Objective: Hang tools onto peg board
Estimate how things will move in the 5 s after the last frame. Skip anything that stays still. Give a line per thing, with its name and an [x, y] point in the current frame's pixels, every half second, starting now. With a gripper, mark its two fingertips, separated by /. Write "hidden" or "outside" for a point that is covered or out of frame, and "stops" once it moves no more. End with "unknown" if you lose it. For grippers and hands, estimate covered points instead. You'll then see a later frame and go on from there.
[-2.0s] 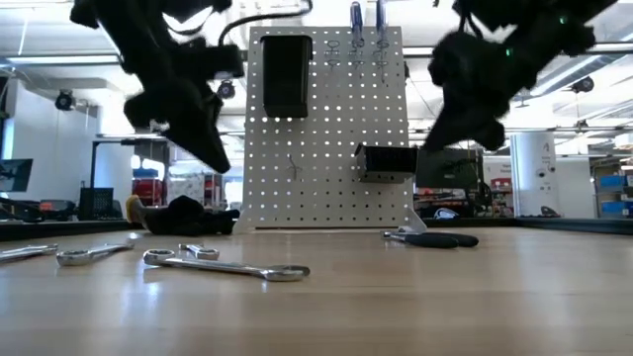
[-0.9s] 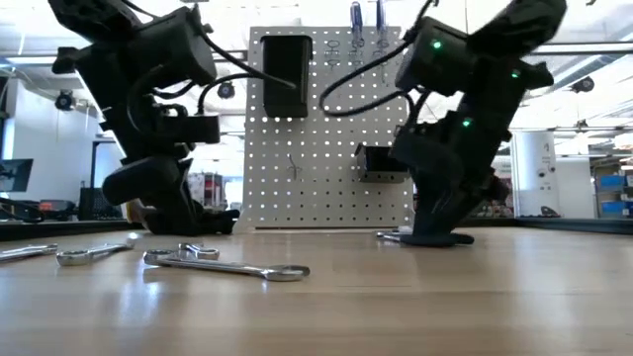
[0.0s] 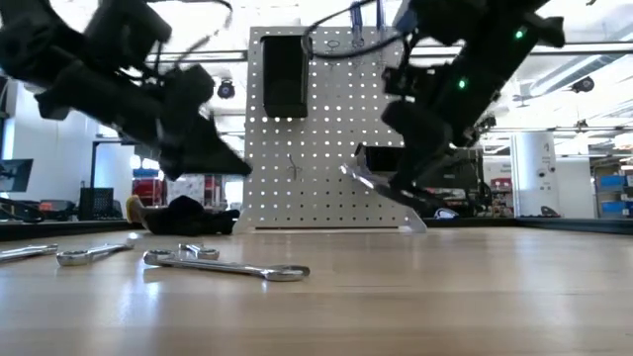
black-handled pliers: [392, 190] [351, 136] [352, 125] [350, 93] [349, 96] [333, 57] [311, 14] [315, 2] [324, 3] [329, 10] [327, 18]
robot's left gripper: [250, 170]/[253, 167] [277, 99]/[279, 91] [312, 89]/[319, 73] [336, 60]/[344, 43] [338, 49]/[339, 47] [324, 12]/[324, 11] outside outside outside outside outside
robot's right gripper: [396, 184]/[396, 184] [358, 133]/[358, 133] [359, 118]/[359, 118] [358, 89]/[358, 89] [368, 84]/[369, 84] [387, 63]/[387, 63] [451, 106]/[455, 107] [465, 131]/[468, 132] [471, 133]/[474, 135] [487, 154]/[490, 155] [487, 154]/[491, 156]

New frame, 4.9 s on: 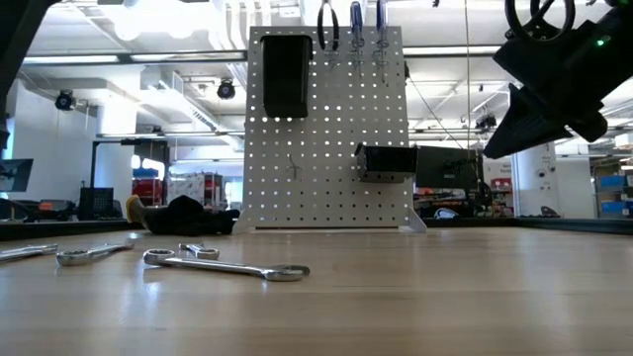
black-handled pliers: [327, 17] [327, 23] [330, 44] [328, 52] stops
robot's left gripper: outside outside [331, 19]/[332, 18] [328, 28]/[338, 21] [312, 0]/outside outside [270, 26]/[275, 13] [254, 53]/[256, 40] [259, 38]/[262, 25] [272, 55]/[275, 43] [239, 74]/[239, 60]
robot's right gripper: [487, 154]/[490, 155] [487, 154]/[490, 155] [487, 154]/[490, 155] [487, 153]/[491, 155] [487, 154]/[492, 155] [486, 152]/[491, 155] [463, 132]/[470, 137] [388, 48]/[395, 56] [327, 7]/[329, 11] [326, 75]/[331, 80] [322, 77]/[327, 81]

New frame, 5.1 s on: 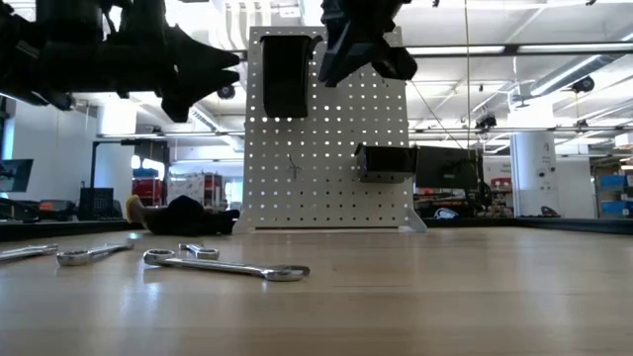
large silver wrench: [226, 266] [226, 266] [226, 266] [226, 266] [226, 266] [230, 257] [246, 223] [262, 189] [280, 169] [304, 140] [301, 143]
robot's left gripper: [239, 74]/[238, 60] [224, 139]/[225, 126] [203, 181]/[193, 174] [186, 206]/[163, 200] [172, 268]/[144, 267] [175, 277]/[152, 279] [176, 267]/[164, 268] [220, 182]/[212, 182] [238, 152]/[232, 155] [262, 117]/[256, 120] [258, 111]/[256, 112]
robot's right gripper: [324, 81]/[328, 85] [360, 137]/[365, 138] [386, 218]/[392, 221] [324, 194]/[324, 195] [318, 200]/[318, 200] [318, 200]/[318, 201] [328, 210]/[328, 210] [318, 168]/[319, 170] [295, 79]/[295, 114] [296, 138]/[297, 159] [292, 154]/[292, 154]

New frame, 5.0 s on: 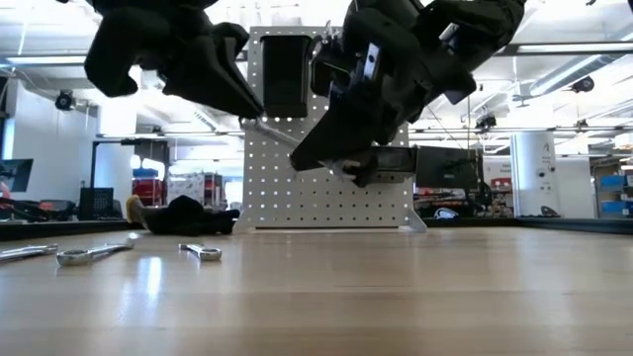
large silver wrench: [302, 147] [294, 85] [291, 127] [288, 169] [289, 174] [289, 178] [290, 182] [290, 184] [290, 187] [291, 190] [292, 193]
robot's left gripper: [260, 113]/[258, 114] [218, 82]/[217, 80] [209, 73]/[208, 70] [212, 89]/[212, 87] [211, 94]/[210, 92] [209, 101]/[208, 100] [208, 103]/[208, 101] [207, 107]/[207, 105] [205, 114]/[205, 112] [204, 118]/[203, 116] [175, 166]/[173, 165]
robot's right gripper: [294, 155]/[294, 155] [279, 93]/[279, 93] [287, 111]/[287, 111] [275, 169]/[275, 169] [280, 176]/[280, 176] [284, 179]/[284, 180] [284, 184]/[287, 189] [280, 181]/[286, 196] [283, 197]/[294, 212] [308, 211]/[318, 219] [291, 199]/[293, 201]

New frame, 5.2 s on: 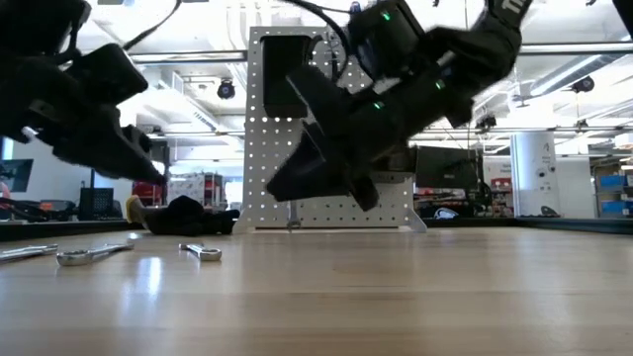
silver combination wrench: [95, 254] [95, 254] [92, 255] [92, 255] [92, 255] [130, 227] [167, 199] [205, 171] [262, 78] [265, 65] [284, 71]
silver combination wrench: [24, 253] [24, 253] [24, 253] [24, 253] [24, 253] [17, 252] [11, 251] [4, 249] stops
robot's left gripper: [161, 181]/[158, 180] [128, 238]/[124, 237] [128, 246]/[122, 245] [92, 235]/[84, 235] [89, 227]/[53, 232] [96, 276]/[52, 288] [103, 260]/[102, 261] [235, 147]/[235, 147] [260, 28]/[260, 28] [274, 25]/[274, 25] [287, 29]/[287, 29]
robot's right gripper: [270, 187]/[276, 195] [191, 237]/[218, 243] [219, 270]/[226, 268] [232, 243]/[242, 240] [254, 208]/[268, 201] [309, 147]/[318, 152] [327, 117]/[336, 131] [328, 120]/[336, 143] [311, 97]/[321, 118] [270, 68]/[282, 85] [272, 75]/[273, 76]

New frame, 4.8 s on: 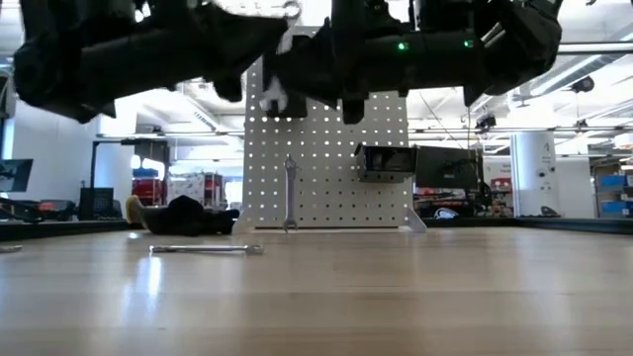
silver combination wrench: [282, 58] [288, 89] [292, 123] [289, 159] [280, 182] [287, 185] [290, 187] [292, 190] stops
robot's left gripper: [288, 25]/[288, 25] [282, 40]/[282, 40] [253, 74]/[253, 74] [230, 99]/[230, 99] [221, 113]/[221, 113] [218, 116]/[218, 116] stops
robot's right gripper: [270, 67]/[276, 78] [275, 90]/[275, 90] [285, 140]/[285, 140] [282, 163]/[282, 163] [266, 192]/[266, 192] [277, 185]/[277, 185] [285, 191]/[285, 191] [284, 191]/[289, 198] [283, 186]/[293, 197] [287, 196]/[296, 203] [280, 181]/[281, 181]

